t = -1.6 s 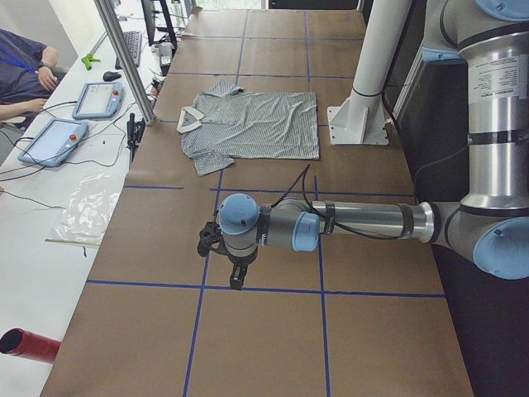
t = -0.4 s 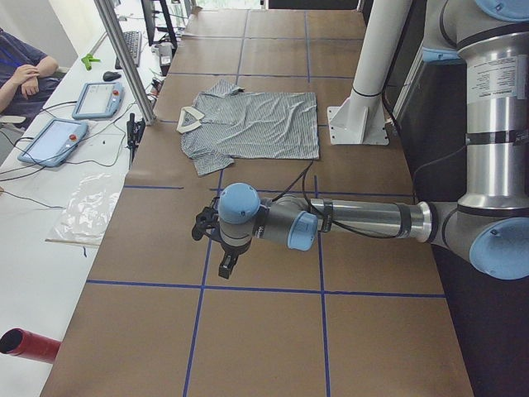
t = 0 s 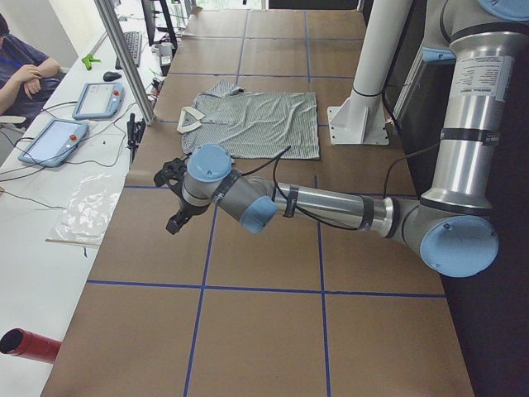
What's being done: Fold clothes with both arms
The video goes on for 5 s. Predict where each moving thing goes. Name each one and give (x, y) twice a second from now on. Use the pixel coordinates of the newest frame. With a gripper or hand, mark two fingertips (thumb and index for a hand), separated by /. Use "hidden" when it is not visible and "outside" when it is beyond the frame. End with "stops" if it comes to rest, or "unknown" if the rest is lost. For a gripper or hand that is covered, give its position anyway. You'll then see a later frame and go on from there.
robot's left gripper: (175, 228)/(197, 208) (168, 217)/(190, 197) stops
robot's right gripper: (243, 5)/outside (222, 20)/(221, 14) (210, 52)/(211, 45) (212, 73)/(214, 67) (217, 81)/(218, 76) (218, 84)/(219, 78) (219, 84)/(220, 79) (219, 84)/(221, 79) (219, 82)/(219, 81) (215, 84)/(215, 84) (209, 100)/(209, 100)

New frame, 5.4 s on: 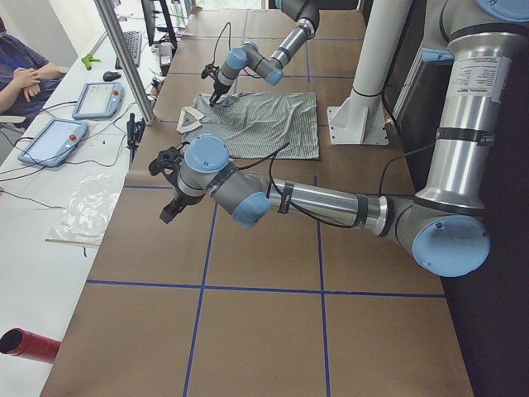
robot's left gripper: (169, 217)/(191, 197) (169, 216)/(190, 196) (164, 203)/(186, 184) (159, 178)/(178, 159) (176, 166)/(188, 149) (197, 168)/(199, 156) (200, 176)/(201, 166) (199, 178)/(200, 169) (199, 176)/(200, 170) (198, 168)/(198, 167) (196, 145)/(196, 145)
robot's right gripper: (211, 105)/(211, 105) (208, 106)/(210, 102) (195, 92)/(199, 81) (191, 59)/(192, 49) (201, 33)/(199, 25) (205, 30)/(202, 22) stops

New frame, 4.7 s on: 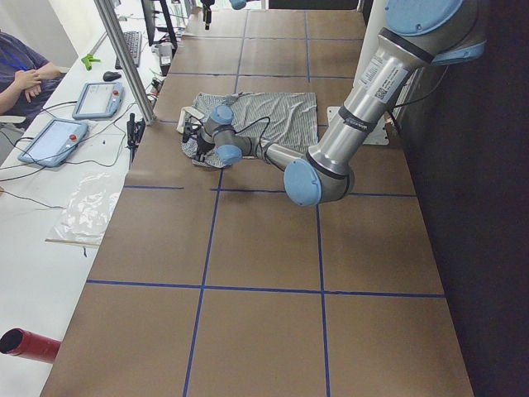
hand on the left: (36, 73)/(41, 79) (36, 73)/(42, 80) (36, 73)/(42, 80) (36, 73)/(42, 80) (36, 73)/(42, 80) (36, 72)/(42, 79) (27, 59)/(30, 62) (17, 43)/(16, 42) (6, 27)/(2, 22) stops
hand on the right: (25, 95)/(30, 103) (25, 95)/(30, 103) (26, 95)/(30, 103) (26, 95)/(30, 103) (25, 95)/(30, 103) (25, 95)/(30, 103) (20, 77)/(22, 80) (14, 55)/(13, 52) (8, 33)/(4, 25) (6, 32)/(2, 24) (4, 33)/(0, 26)
robot's left gripper: (197, 159)/(197, 159) (200, 134)/(200, 134) (209, 126)/(209, 126) (208, 129)/(209, 122) (196, 139)/(202, 125) (198, 151)/(200, 140) (203, 155)/(205, 146) (212, 153)/(212, 146) (214, 156)/(214, 150) stops

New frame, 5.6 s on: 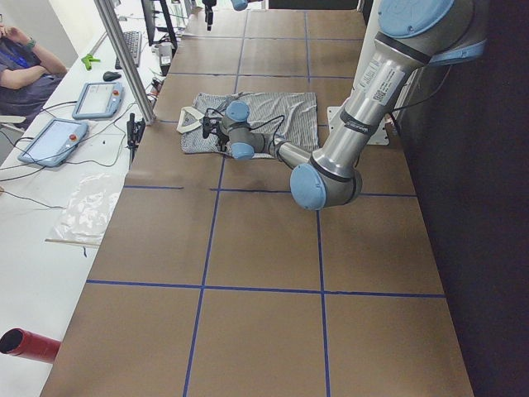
robot's left gripper: (218, 146)/(218, 146) (223, 139)/(223, 139) (230, 140)/(231, 128) (235, 136)/(237, 118) (230, 134)/(233, 116) (217, 133)/(222, 115) stops
robot's right gripper: (208, 31)/(206, 23) (209, 31)/(207, 23) (209, 31)/(207, 23) (208, 32)/(206, 25) (207, 50)/(208, 43) (218, 77)/(220, 73) (226, 90)/(227, 87) (227, 94)/(227, 91) (228, 96)/(228, 93) stops

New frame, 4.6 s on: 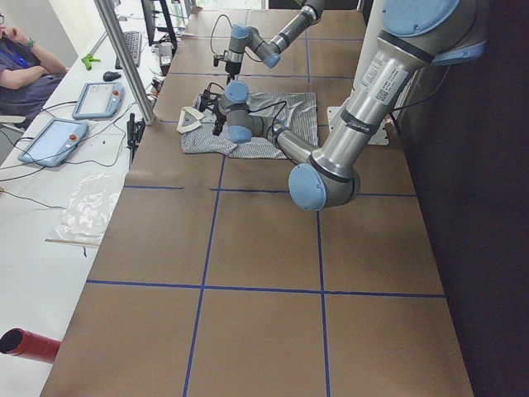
robot's left gripper: (215, 132)/(221, 114) (215, 132)/(221, 114) (215, 132)/(221, 114) (216, 132)/(222, 115) (235, 126)/(240, 108) (276, 137)/(277, 118) (305, 154)/(304, 141) (317, 163)/(314, 152) (319, 161)/(317, 152) stops
robot's right gripper: (227, 97)/(227, 97) (229, 98)/(229, 98) (235, 103)/(235, 101) (242, 99)/(239, 93) (255, 85)/(256, 78) (284, 83)/(287, 77) (295, 85)/(299, 79) stops

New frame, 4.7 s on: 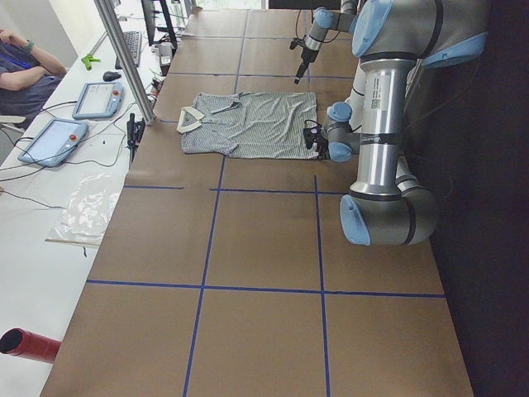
hand on the right: (2, 39)/(0, 32) (2, 39)/(0, 32) (2, 39)/(0, 32) (2, 39)/(0, 33) (2, 40)/(0, 33) (5, 44)/(3, 38) (16, 73)/(17, 76) (22, 92)/(25, 100) stops
robot's left gripper: (319, 158)/(317, 152) (318, 158)/(317, 153) (317, 155)/(317, 155) (315, 152)/(315, 152) (315, 149)/(315, 148) (315, 148)/(315, 148) (315, 148)/(315, 147) (315, 147)/(315, 147) (315, 146)/(315, 146) (316, 142)/(316, 142) (328, 111)/(328, 110)
robot's right gripper: (295, 84)/(299, 78) (295, 84)/(299, 77) (297, 84)/(301, 79) (306, 89)/(310, 85) (312, 93)/(316, 88) (313, 96)/(317, 92) (312, 97)/(315, 92) (308, 95)/(311, 92) (309, 94)/(310, 94) (308, 91)/(308, 91) (312, 66)/(312, 66)

